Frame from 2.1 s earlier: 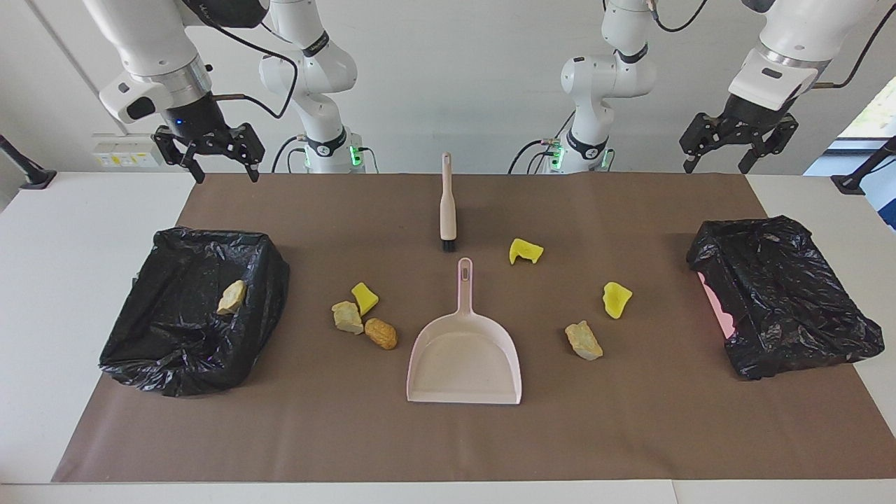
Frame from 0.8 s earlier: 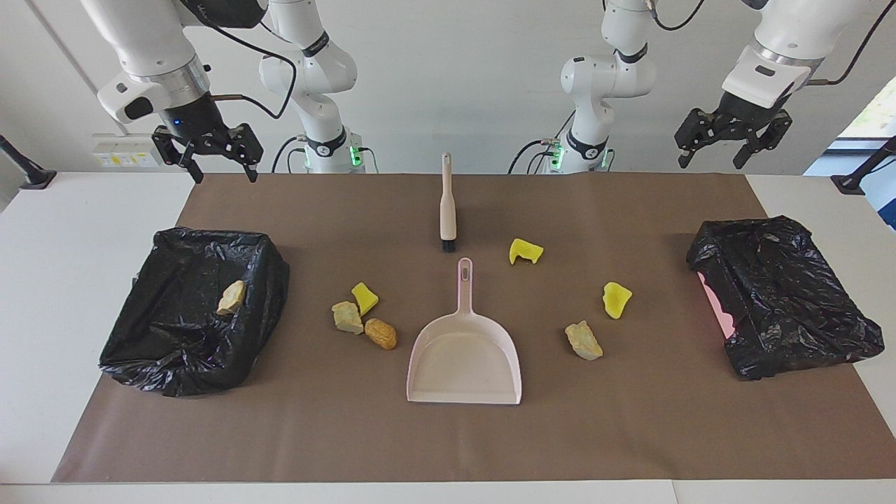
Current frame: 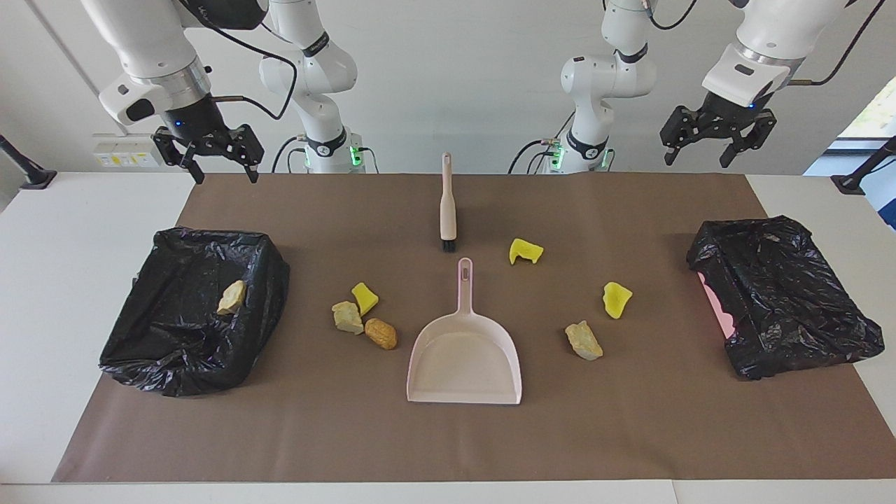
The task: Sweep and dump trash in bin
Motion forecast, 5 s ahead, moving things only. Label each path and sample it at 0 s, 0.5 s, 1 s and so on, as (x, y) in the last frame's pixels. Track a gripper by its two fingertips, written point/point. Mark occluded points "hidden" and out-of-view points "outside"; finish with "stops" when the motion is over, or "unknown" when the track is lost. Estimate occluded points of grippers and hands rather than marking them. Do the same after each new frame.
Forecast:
pink dustpan: (463, 350) (463, 350) (463, 350) (463, 350) (463, 350) (463, 350) (463, 350) (463, 350) (464, 350) (459, 348) (420, 335)
pink hand brush with black bristles: (448, 207) (448, 207) (448, 207) (448, 207) (448, 207) (448, 207) (448, 207) hidden hidden hidden (521, 220)
robot's left gripper: (671, 162)/(722, 163) (662, 160)/(714, 163) (633, 155)/(684, 161) (553, 146)/(599, 153) (473, 150)/(512, 155) (444, 166)/(478, 170) (437, 176)/(469, 180) (435, 180)/(465, 184) (446, 184)/(455, 185) (460, 178)/(469, 178) (496, 186)/(506, 185)
robot's right gripper: (204, 181)/(254, 180) (204, 181)/(254, 180) (207, 182)/(257, 182) (244, 213)/(293, 211) (314, 262)/(360, 261) (357, 277)/(400, 277) (422, 297)/(464, 295) (440, 296)/(480, 294) (439, 295)/(476, 294) (446, 297)/(461, 297) (404, 284)/(418, 280)

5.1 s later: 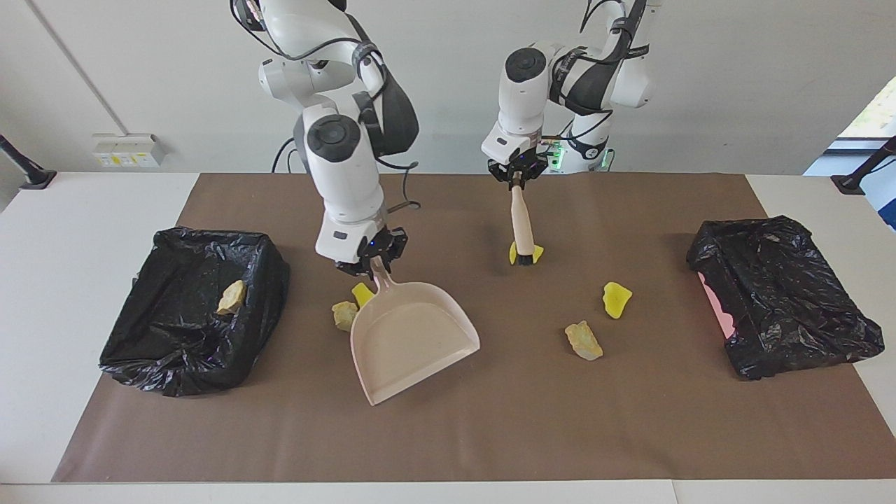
pink dustpan: (409, 332) (410, 301) (426, 279) (443, 278) (453, 277) stops
pink hand brush with black bristles: (521, 220) (593, 252) (650, 278) (654, 283) (627, 280) (580, 270) (560, 256) (567, 240) (549, 231) (532, 245) (504, 249)
arch-shaped yellow sponge piece: (525, 251) (525, 251) (525, 251) (525, 251) (525, 251) (525, 251) (525, 251) (525, 251) (522, 251) (513, 258) (484, 258)
large yellow sponge piece: (616, 298) (616, 298) (616, 298) (616, 298) (600, 300) (558, 292) (531, 286) (531, 286) (531, 286) (524, 290) (475, 280)
robot's left gripper: (511, 189)/(521, 188) (584, 223)/(595, 222) (641, 244)/(652, 243) (642, 247)/(653, 247) (621, 245)/(632, 246) (577, 237)/(587, 239) (556, 226)/(566, 228) (562, 208)/(572, 207) (523, 202)/(531, 199) (510, 224)/(518, 221) (501, 219)/(510, 221)
robot's right gripper: (371, 276)/(385, 270) (353, 267)/(363, 256) (376, 259)/(382, 248) (389, 262)/(394, 251) (406, 267)/(410, 256) stops

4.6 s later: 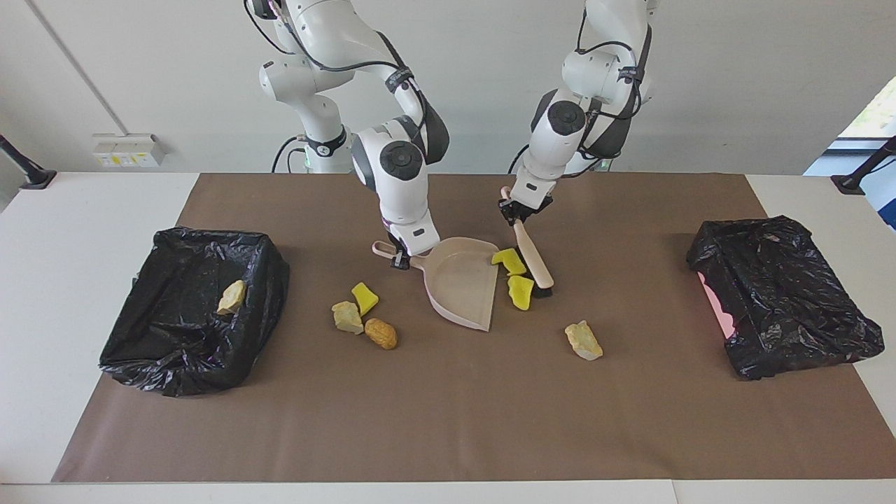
pink hand brush with black bristles: (529, 249) (494, 249) (507, 277) (569, 307) (607, 326) (608, 330) (533, 298) (501, 295) (515, 302) (519, 300) (498, 286)
arch-shaped yellow sponge piece: (510, 260) (473, 257) (470, 272) stops
large yellow sponge piece: (521, 291) (457, 276) (442, 275) stops
bread piece with striped crust: (584, 340) (584, 340) (584, 340) (584, 340) (584, 340) (573, 334) (516, 298) (478, 291) (484, 302) (489, 307) (473, 302)
robot's left gripper: (510, 224)/(519, 222) (494, 218)/(503, 220) (496, 238)/(507, 241) (570, 270)/(581, 273) (624, 296)/(636, 298) (615, 292)/(626, 296) (547, 264)/(556, 269) (501, 259)/(511, 262) (503, 266)/(514, 267) (514, 267)/(524, 268) (489, 248)/(499, 249)

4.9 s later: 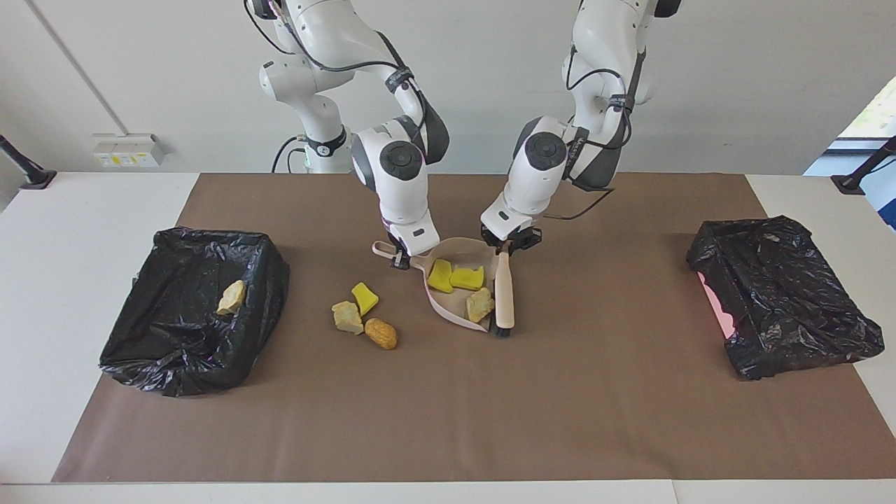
pink dustpan: (456, 277) (456, 277) (456, 277) (434, 275) (328, 264) (218, 253) (160, 253) (133, 252) (110, 239) (171, 241) (257, 256)
pink hand brush with black bristles: (503, 288) (487, 281) (522, 291) (532, 286) (508, 248) (483, 209) stops
arch-shaped yellow sponge piece: (468, 277) (465, 276) (468, 277) (445, 272) (342, 262) (236, 253) (188, 254) (187, 254) (198, 256) hidden hidden
large yellow sponge piece: (440, 276) (440, 276) (440, 276) (417, 268) (314, 252) (207, 236) (155, 242) (156, 250) (170, 257) (163, 278) (158, 295)
bread piece with striped crust: (479, 304) (460, 298) (461, 298) (435, 294) (321, 283) (202, 271) (169, 279) (190, 287) (211, 295) stops
robot's left gripper: (498, 253)/(508, 254) (483, 244)/(493, 246) (513, 255)/(523, 255) (521, 249)/(531, 249) (487, 214)/(497, 213) (471, 182)/(480, 181) (468, 182)/(477, 181) (463, 187)/(487, 185) (475, 212)/(512, 214) (549, 215)/(595, 219) (641, 163)/(692, 169)
robot's right gripper: (406, 267)/(410, 256) (406, 267)/(410, 256) (406, 267)/(410, 256) (382, 257)/(388, 246) (307, 226)/(316, 216) (169, 208)/(183, 199) (87, 217)/(101, 207) (67, 226)/(74, 212) (45, 212)/(51, 197) (58, 173)/(67, 160) (197, 205)/(211, 197)

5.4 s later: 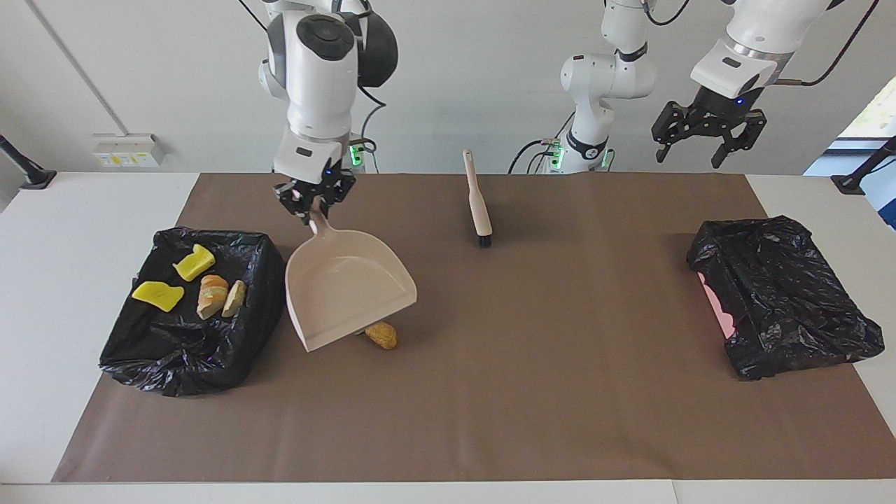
pink dustpan: (344, 280) (438, 336) (478, 345) (491, 342) stops
pink hand brush with black bristles: (479, 204) (479, 204) hidden hidden hidden (479, 204) (479, 204) (479, 204) (479, 204) (466, 209) (425, 225)
robot's left gripper: (662, 159)/(714, 164) (674, 160)/(726, 164) (675, 159)/(728, 164) (674, 159)/(727, 164) (666, 159)/(719, 164) (666, 159)/(719, 164) (669, 166)/(723, 172) (602, 219)/(654, 231) (513, 253)/(558, 264) (468, 269)/(506, 277) (466, 271)/(504, 278)
robot's right gripper: (306, 222)/(322, 218) (428, 276)/(443, 276) (471, 292)/(485, 291) (478, 289)/(495, 288) (455, 276)/(495, 275) (451, 199)/(489, 196) (458, 178)/(491, 174) (455, 168)/(485, 164) (462, 173)/(477, 170) (461, 180)/(470, 179) (423, 188)/(433, 187)

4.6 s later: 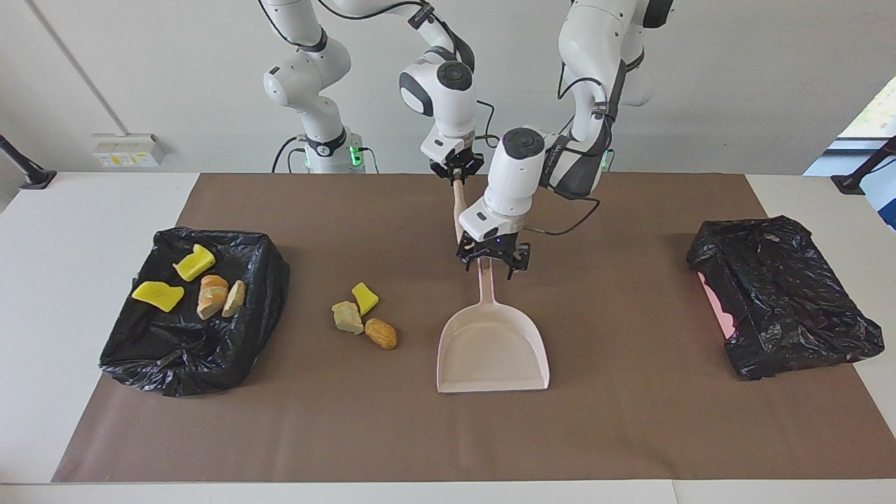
pink dustpan: (491, 342) (490, 342) (480, 342) (481, 346) (492, 335) (485, 313) (483, 300) (483, 296) (485, 292) stops
pink hand brush with black bristles: (461, 211) (411, 231) (360, 250) (316, 290) (317, 303) (348, 301) (403, 301) (417, 289) (373, 269) (391, 267) (425, 266)
small yellow sponge piece: (364, 297) (364, 297) (364, 297) (364, 297) (364, 297) (374, 290) (397, 282) (403, 280) (403, 280) (418, 278) hidden
pale bread chunk: (347, 316) (347, 316) (347, 316) (347, 316) (347, 316) (371, 312) (428, 309) (445, 312) (440, 308) (439, 307) (453, 302)
golden-brown bread roll: (381, 333) (381, 333) (381, 333) (381, 333) (381, 333) (396, 334) (438, 336) (454, 339) (450, 335) (450, 331) (458, 328)
robot's left gripper: (469, 269)/(506, 277) (465, 273)/(501, 279) (475, 279)/(489, 281) (487, 281)/(501, 285) (526, 277)/(538, 284) (534, 268)/(542, 278) (536, 263)/(543, 274) (537, 261)/(543, 271) (539, 263)/(544, 274) stops
robot's right gripper: (453, 184)/(463, 183) (410, 191)/(420, 190) (362, 208)/(372, 208) (304, 242)/(316, 242) (298, 259)/(310, 257) (327, 254)/(337, 252) (389, 259)/(399, 256) (415, 248)/(425, 245) (354, 218)/(365, 217) (376, 224)/(386, 223) (438, 228)/(448, 225)

